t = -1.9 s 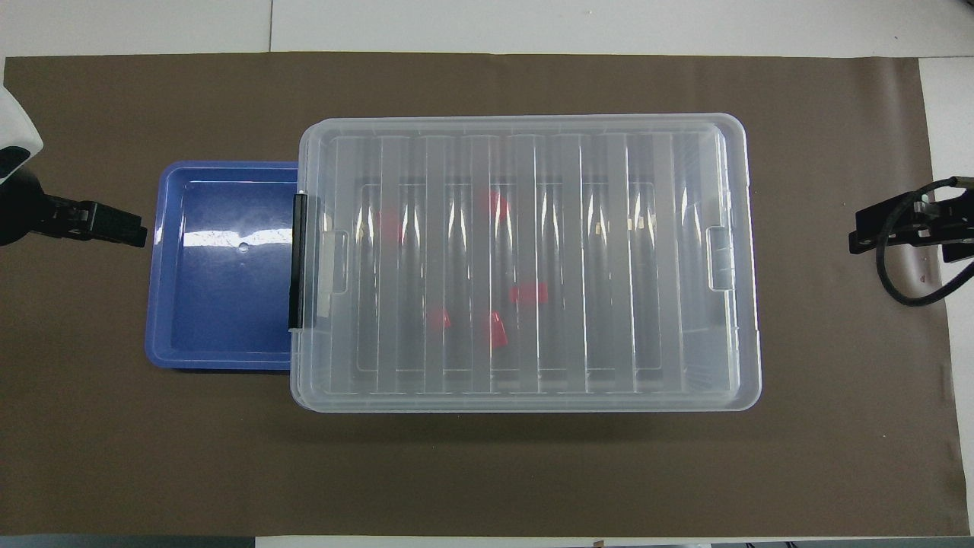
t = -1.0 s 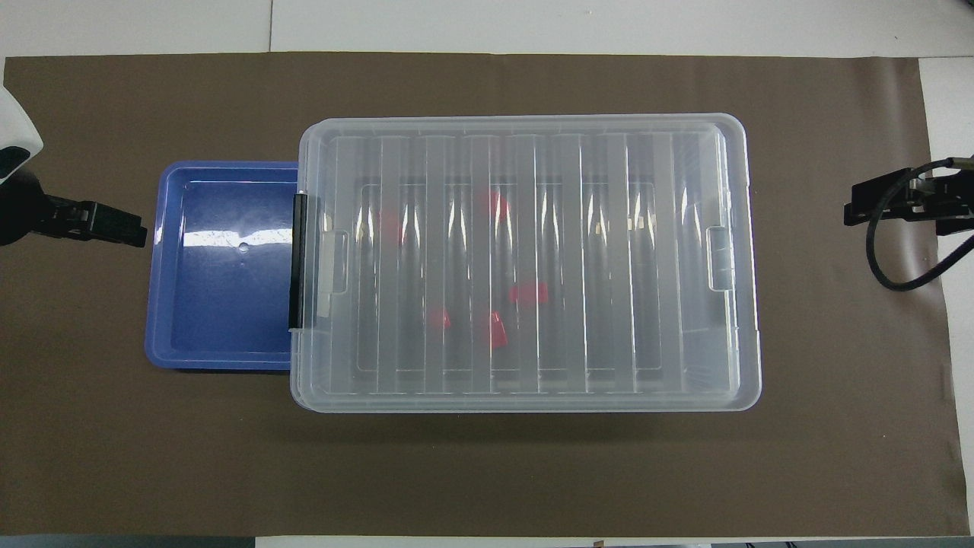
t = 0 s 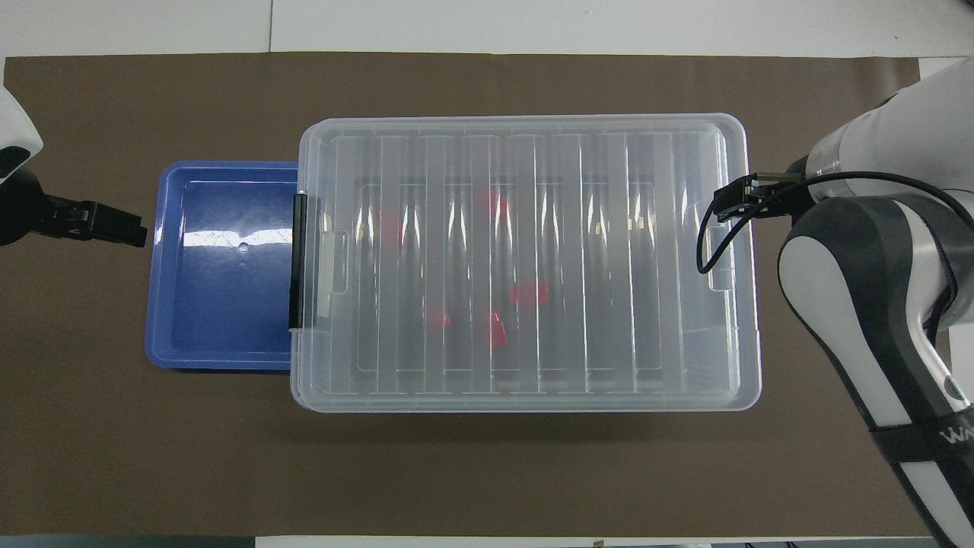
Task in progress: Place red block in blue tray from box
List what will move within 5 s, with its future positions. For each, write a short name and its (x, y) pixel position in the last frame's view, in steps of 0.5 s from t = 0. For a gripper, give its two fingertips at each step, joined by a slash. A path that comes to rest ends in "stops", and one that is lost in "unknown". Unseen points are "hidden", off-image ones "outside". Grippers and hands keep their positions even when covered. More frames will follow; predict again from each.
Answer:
clear plastic lid: (528, 263) (528, 263) (540, 262) (573, 263) (610, 263) (640, 265) (665, 265) (689, 265) (702, 265) stops
robot's left gripper: (133, 233)/(56, 226) (133, 233)/(56, 226) (133, 233)/(56, 226) (140, 234)/(63, 225) (216, 229)/(139, 223) (327, 233)/(254, 242) (386, 216)/(325, 238) (400, 209)/(348, 232) (413, 215)/(364, 234) stops
robot's right gripper: (793, 219)/(725, 213) (788, 239)/(724, 234) (803, 245)/(740, 243) (838, 239)/(775, 242) (881, 236)/(819, 244) (906, 238)/(846, 248) (932, 237)/(871, 250) (953, 239)/(892, 252) (966, 242)/(905, 257) (970, 241)/(909, 256) outside/(941, 253)

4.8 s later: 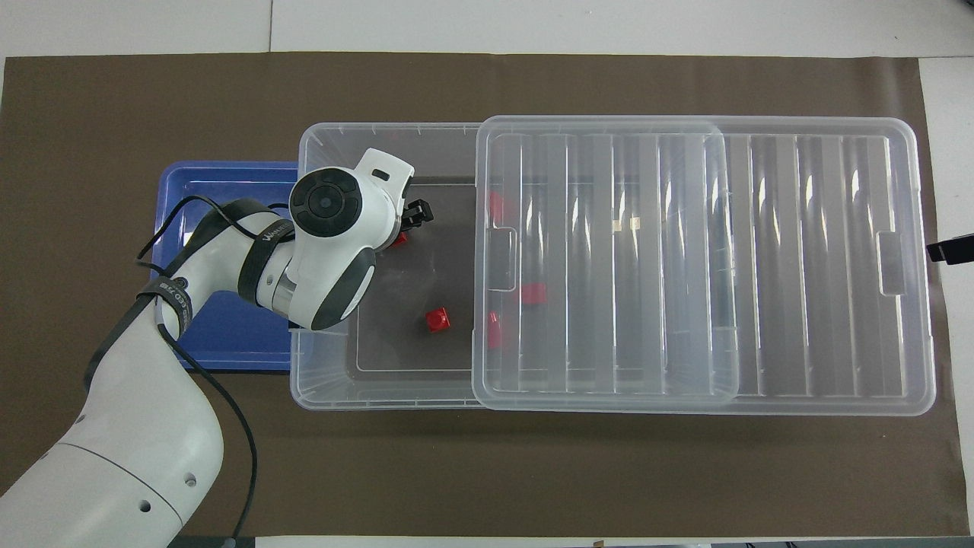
clear plastic lid: (702, 265) (702, 265) (702, 265) (702, 265) (702, 265) (702, 265) (702, 265) (702, 265) (678, 263) (629, 260) (580, 260)
red block: (391, 228) (389, 225) (385, 222) (343, 225) (252, 218) (228, 223) (233, 228) stops
robot's left gripper: (412, 215)/(365, 233) (400, 220)/(381, 228) (393, 211)/(374, 219) (350, 223)/(327, 227) (261, 218)/(237, 219) (227, 228)/(205, 228) (245, 227)/(226, 227) (254, 232)/(208, 232) (229, 215)/(167, 213) (194, 206)/(121, 202) (155, 213)/(76, 210)
robot's right gripper: outside/(935, 251) outside/(923, 272) (936, 262)/(854, 267) (939, 263)/(855, 268) (966, 252)/(907, 259) outside (968, 262)/(967, 262) (938, 260)/(937, 260) (917, 256)/(917, 257) (851, 246)/(850, 246) (803, 244)/(803, 244)

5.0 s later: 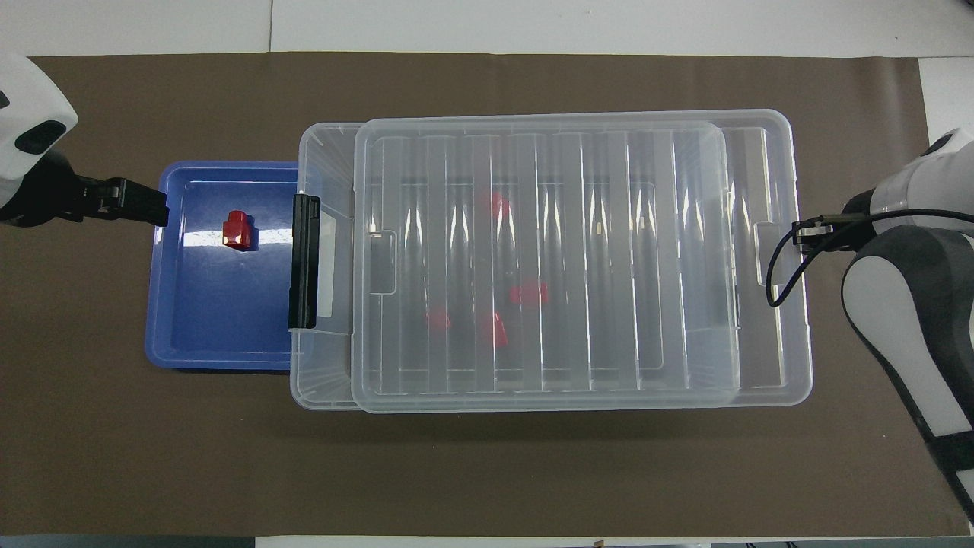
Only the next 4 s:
clear plastic lid: (580, 260) (558, 262) (540, 262) (536, 262) stops
robot's left gripper: (155, 213)/(76, 210) (152, 218)/(74, 215) (149, 218)/(71, 215) (117, 217)/(39, 215) (96, 220)/(18, 218) (100, 228)/(22, 226) (110, 239)/(33, 236) stops
robot's right gripper: (803, 244)/(802, 244) (778, 245)/(778, 245) (766, 246)/(765, 246) (762, 246)/(762, 246) (762, 246)/(762, 246) (761, 246)/(760, 246) (800, 245)/(770, 243) (912, 247)/(829, 239) (929, 259)/(843, 251)

